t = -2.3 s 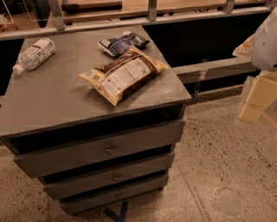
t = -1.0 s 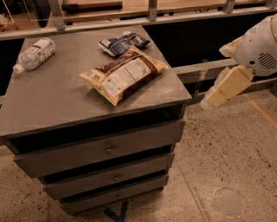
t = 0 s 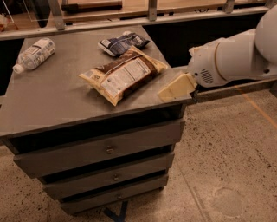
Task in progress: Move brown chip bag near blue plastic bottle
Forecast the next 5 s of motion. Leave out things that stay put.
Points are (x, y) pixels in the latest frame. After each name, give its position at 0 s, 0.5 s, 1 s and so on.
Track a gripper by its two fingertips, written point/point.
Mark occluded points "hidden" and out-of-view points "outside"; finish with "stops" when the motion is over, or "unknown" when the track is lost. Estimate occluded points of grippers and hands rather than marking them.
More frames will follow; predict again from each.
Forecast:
brown chip bag: (124, 75) (124, 75) (124, 75) (124, 75) (124, 75) (124, 75) (124, 75) (123, 75) (122, 75) (119, 73) (118, 71)
robot gripper: (160, 99)/(190, 51) (152, 95)/(185, 49) (145, 90)/(180, 47) (136, 87)/(173, 46) (126, 87)/(161, 49) (117, 88)/(150, 51) (109, 88)/(140, 52) (108, 90)/(136, 56) (106, 91)/(131, 60) (106, 86)/(125, 62) (107, 81)/(118, 64)

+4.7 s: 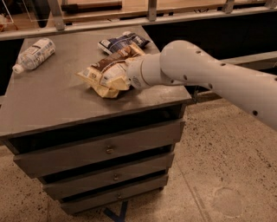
robot gripper: (105, 85)/(122, 62) (107, 80)/(116, 65) (108, 78)/(113, 66) stops

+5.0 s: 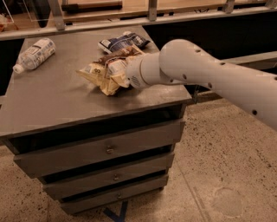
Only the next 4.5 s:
brown chip bag: (117, 71) (117, 71) (117, 71) (112, 65) (103, 48) (78, 28) (38, 18) (34, 18) (56, 21) (77, 23)
robot gripper: (108, 78)/(113, 66) (108, 78)/(113, 66) (108, 78)/(113, 66) (106, 64)/(109, 55) (100, 37)/(102, 29) (79, 14)/(82, 7) (40, 1)/(44, 0) (35, 1)/(39, 0) (54, 5)/(58, 1) (74, 9)/(78, 2)

